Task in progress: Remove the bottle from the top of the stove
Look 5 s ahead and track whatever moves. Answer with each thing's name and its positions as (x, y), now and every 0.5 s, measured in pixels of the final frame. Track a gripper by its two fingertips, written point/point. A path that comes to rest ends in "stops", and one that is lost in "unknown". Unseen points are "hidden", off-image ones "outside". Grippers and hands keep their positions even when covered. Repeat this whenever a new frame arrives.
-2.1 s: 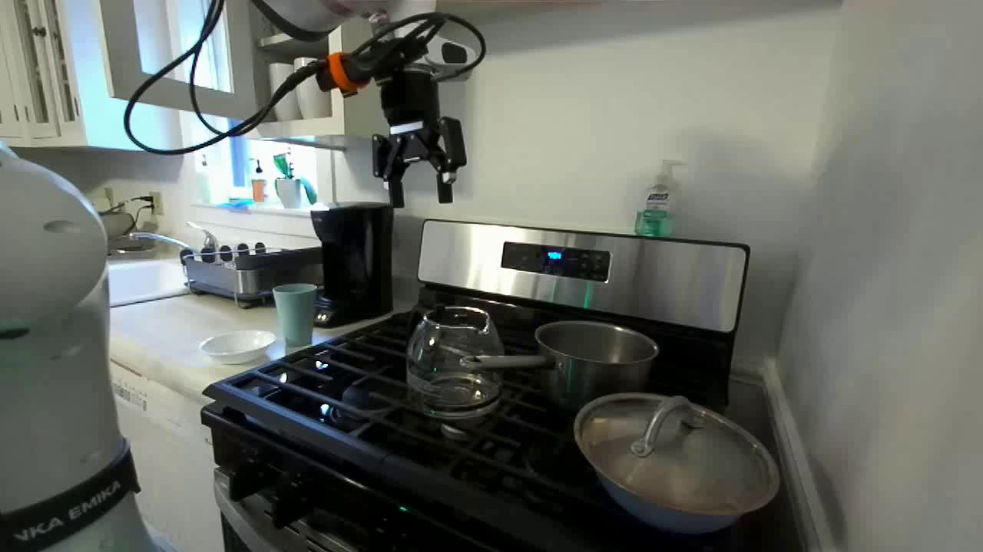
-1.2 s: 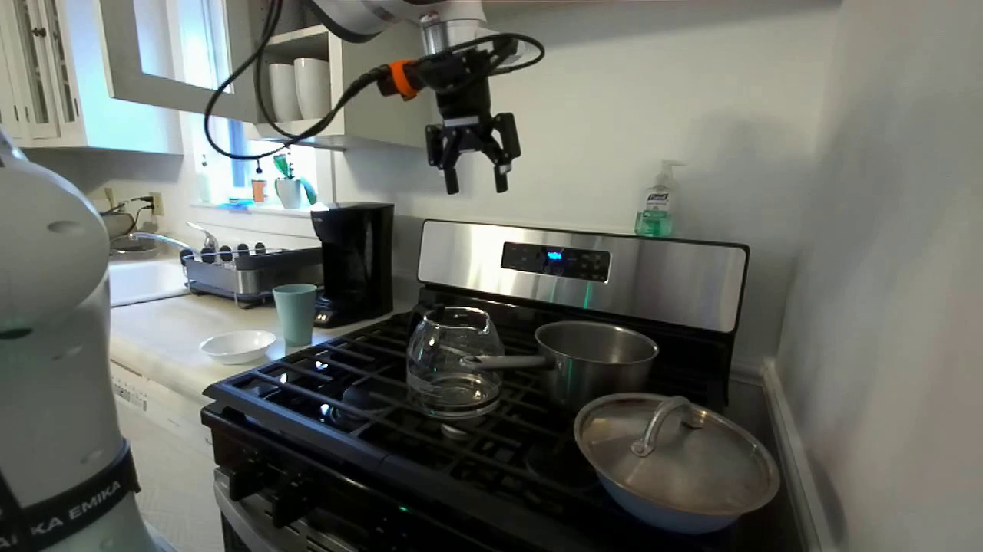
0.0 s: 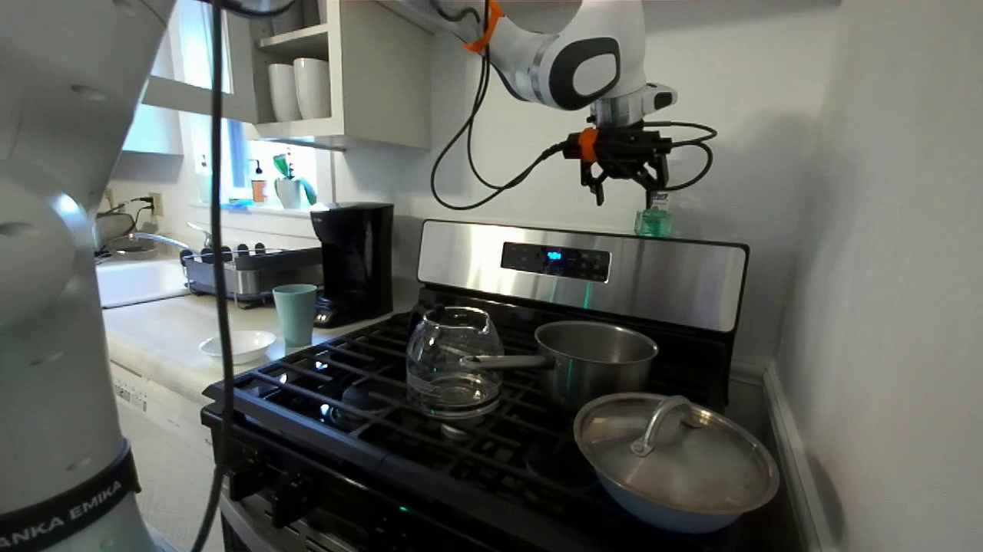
gripper: (647, 206)/(602, 203) (663, 213)/(618, 211) (661, 215)/(616, 212) (664, 214)/(620, 212) (669, 215)/(625, 213) (674, 217)/(630, 217) (673, 222)/(630, 222) stops

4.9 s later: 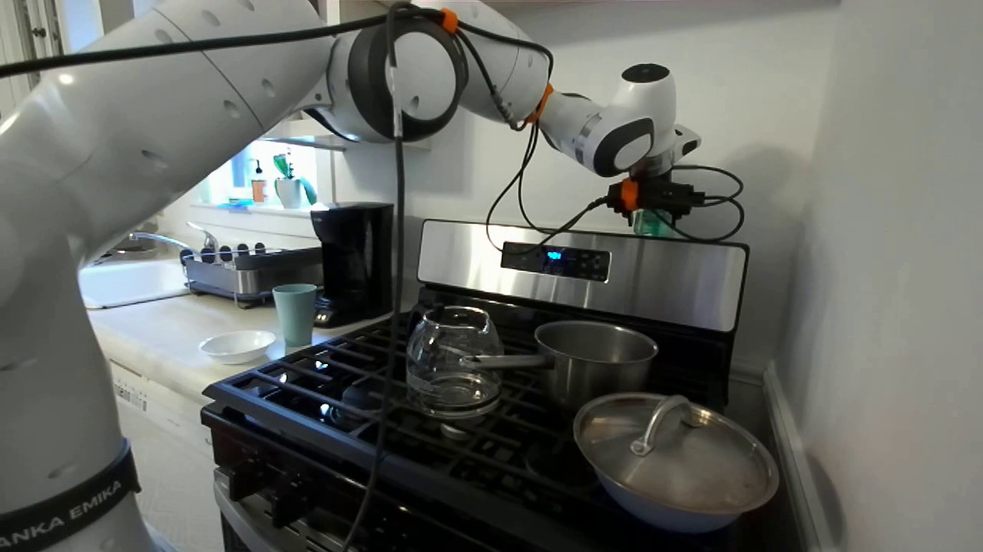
green soap bottle: (657, 205) (656, 205) (662, 196) (671, 172) (627, 172) (582, 172) (533, 178) hidden hidden hidden (321, 210)
gripper: (671, 226)/(632, 224) (669, 226)/(636, 225) (680, 218)/(645, 217) (691, 195)/(654, 194) (664, 191)/(626, 188) (608, 196)/(570, 192) (517, 212)/(479, 209) (409, 228)/(369, 229) (372, 219)/(333, 223) (372, 219)/(333, 222) (352, 218)/(315, 222)

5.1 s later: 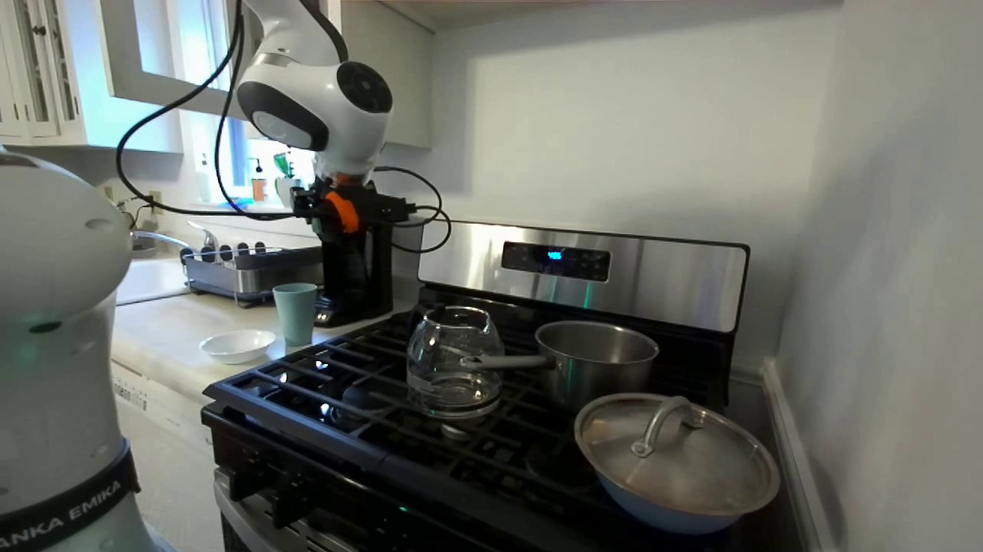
green soap bottle: (321, 210) (337, 226) (346, 258) (346, 264) (347, 270) (347, 278) (349, 288) (348, 295) (347, 301) stops
gripper: (346, 218)/(309, 222) (358, 238)/(326, 244) (362, 264)/(332, 269) (364, 279)/(335, 282) (362, 283)/(334, 285) (363, 283)/(335, 286) (361, 294)/(334, 296) (361, 298)/(335, 301) (362, 305)/(336, 308) stops

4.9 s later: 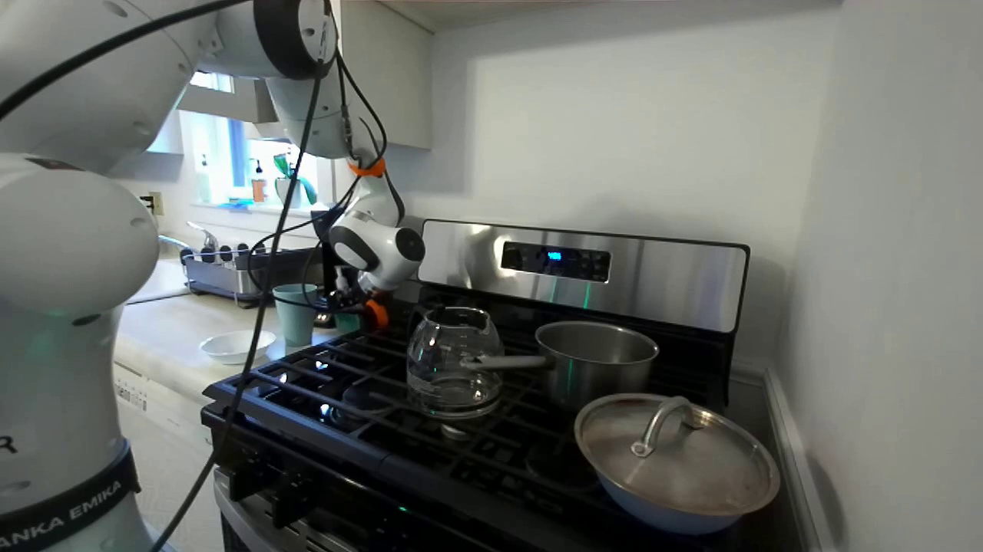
gripper: (367, 306)/(334, 312) (367, 306)/(335, 311) (368, 306)/(336, 311) (391, 288)/(358, 291) (392, 278)/(358, 280) (384, 275)/(352, 284) (395, 272)/(367, 286) (397, 271)/(370, 284) (385, 264)/(361, 279) (368, 270)/(344, 285) (366, 286)/(343, 300)

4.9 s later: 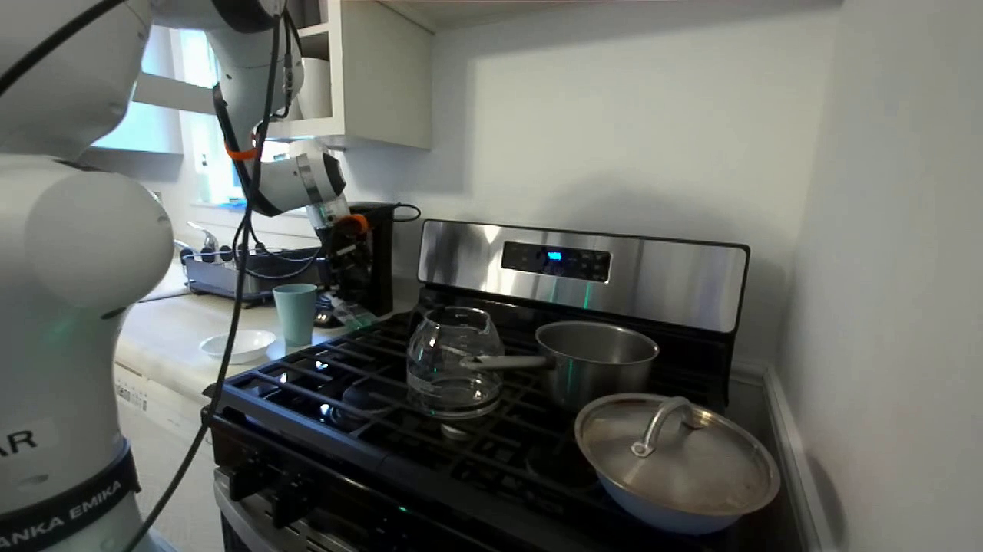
green soap bottle: (350, 313) (349, 316) (348, 318) (347, 321) (347, 321) (347, 322) (348, 322) (351, 320) (355, 314) (361, 304) (357, 294)
gripper: (367, 282)/(344, 297) (365, 294)/(341, 307) (364, 303)/(341, 316) (366, 309)/(342, 323) (361, 310)/(339, 323) (359, 315)/(339, 328) (357, 320)/(342, 331) (361, 317)/(348, 327) (366, 313)/(353, 323) (370, 303)/(356, 311) (366, 292)/(350, 299)

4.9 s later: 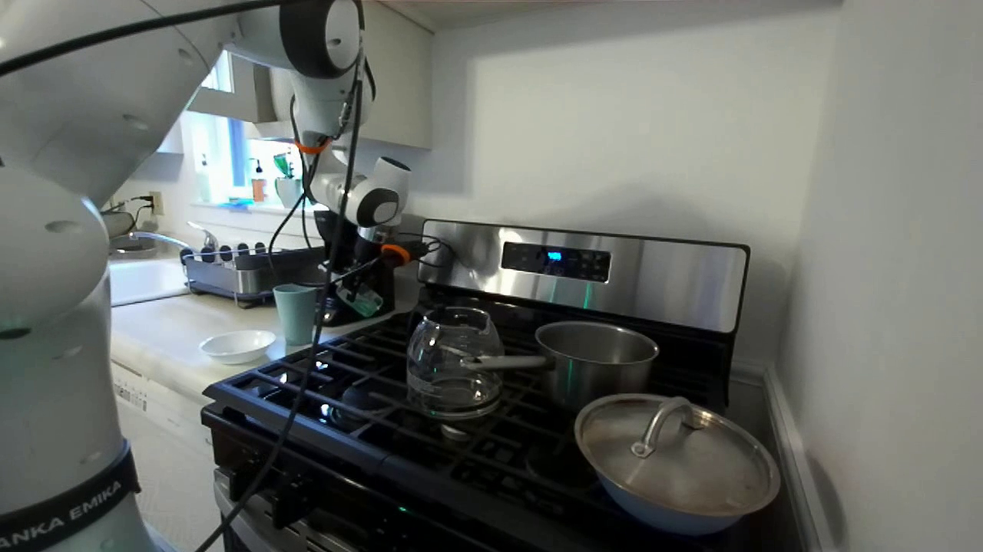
green soap bottle: (358, 294) (352, 292) (346, 294) (346, 297) (346, 297) (346, 297) (347, 300) (347, 302) (347, 303) (347, 305) (332, 319)

